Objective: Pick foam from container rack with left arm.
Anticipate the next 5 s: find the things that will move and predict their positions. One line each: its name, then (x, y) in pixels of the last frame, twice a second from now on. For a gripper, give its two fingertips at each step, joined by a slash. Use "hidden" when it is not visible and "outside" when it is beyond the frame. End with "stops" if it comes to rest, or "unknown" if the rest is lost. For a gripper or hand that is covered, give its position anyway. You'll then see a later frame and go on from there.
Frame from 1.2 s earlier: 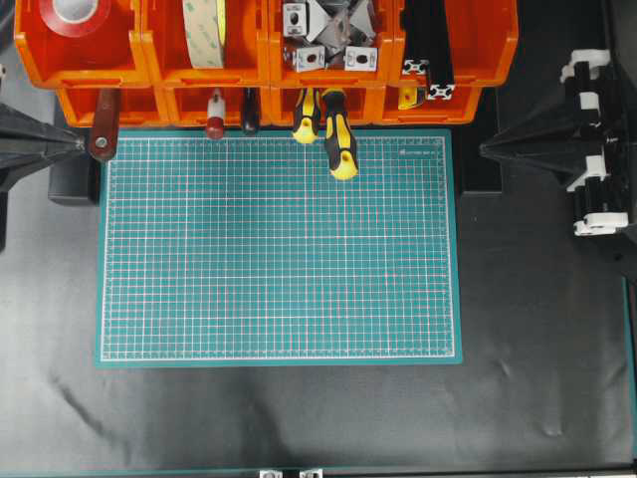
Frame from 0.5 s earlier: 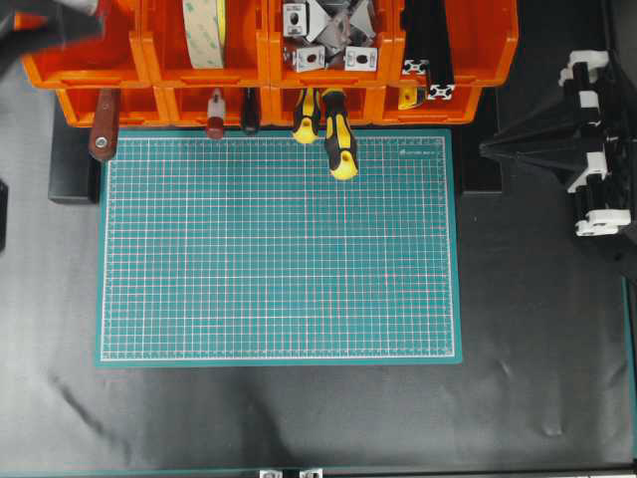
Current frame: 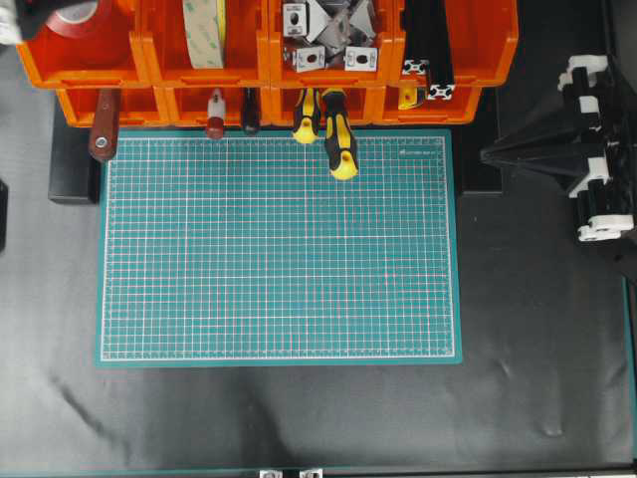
roll of black foam tape: (205, 20) (205, 20) (205, 20) (205, 16) (204, 7) (205, 47) (260, 273) (276, 304) (280, 280) (280, 269) (295, 274)
left gripper: outside (202, 0)/(202, 14) outside outside outside (181, 70)/(194, 98) (233, 293)/(236, 327) (258, 327)/(260, 359) (274, 302)/(278, 329) (277, 292)/(282, 316) (279, 280)/(286, 314)
right gripper: (481, 153)/(481, 158) (485, 166)/(485, 171) (486, 171)/(486, 176) (487, 174)/(487, 179) (488, 177)/(488, 182) (488, 177)/(488, 182) (503, 172)/(503, 177) (509, 169)/(509, 174) (512, 168)/(512, 173) stops

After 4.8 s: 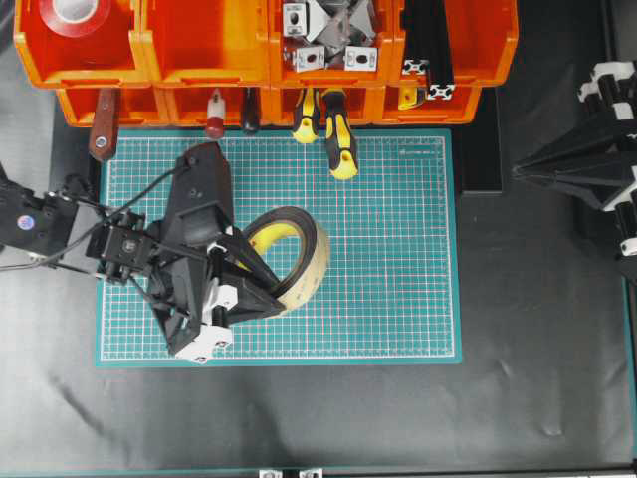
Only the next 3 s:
roll of black foam tape: (281, 262) (315, 291) (351, 341) (358, 353) stops
left gripper: (280, 286)/(285, 309) (279, 273)/(287, 322) (279, 270)/(288, 325) (280, 270)/(289, 325) (253, 256)/(259, 314) (178, 219)/(165, 289) (66, 175)/(39, 244)

